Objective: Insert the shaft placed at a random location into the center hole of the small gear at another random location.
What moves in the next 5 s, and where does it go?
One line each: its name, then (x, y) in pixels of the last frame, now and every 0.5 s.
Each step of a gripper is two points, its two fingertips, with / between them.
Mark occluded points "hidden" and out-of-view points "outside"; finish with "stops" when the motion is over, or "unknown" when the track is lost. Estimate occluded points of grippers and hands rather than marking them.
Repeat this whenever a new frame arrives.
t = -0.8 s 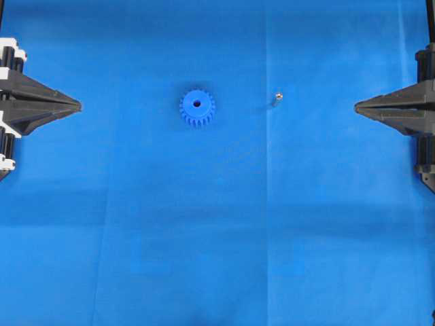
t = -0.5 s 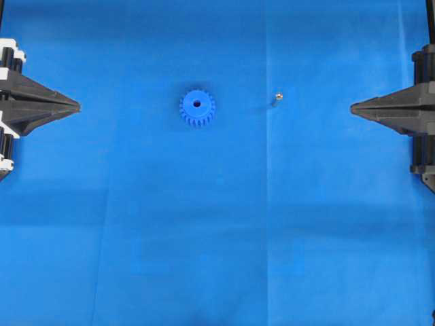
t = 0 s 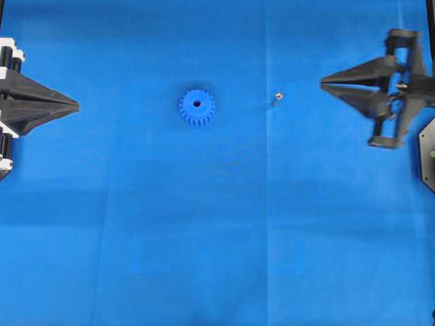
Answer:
small metal shaft: (277, 99) (277, 99) (277, 99) (280, 95) (282, 91) (278, 86) (245, 86) (197, 88) (196, 92) (196, 97) (196, 100)
robot's right gripper: (317, 93)/(319, 79) (276, 110)/(287, 75) (264, 113)/(274, 85) (268, 100)/(269, 97) (270, 97)/(271, 93) (274, 90)/(275, 87) (227, 86)/(228, 82) (184, 90)/(185, 86) (183, 93)/(184, 89) (183, 98)/(184, 95) (185, 103)/(186, 100)

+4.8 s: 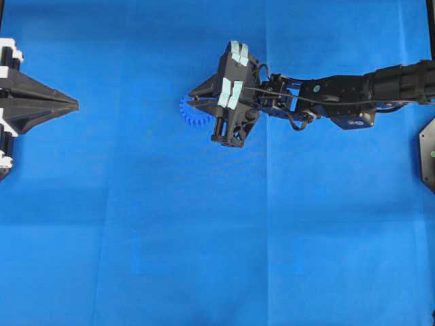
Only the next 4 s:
robot's right gripper: (184, 101)/(186, 98) (186, 104)/(187, 101) (185, 106)/(187, 99) (177, 115)/(188, 79) (177, 102)/(189, 63) (210, 106)/(221, 66) (269, 112)/(278, 70) stops

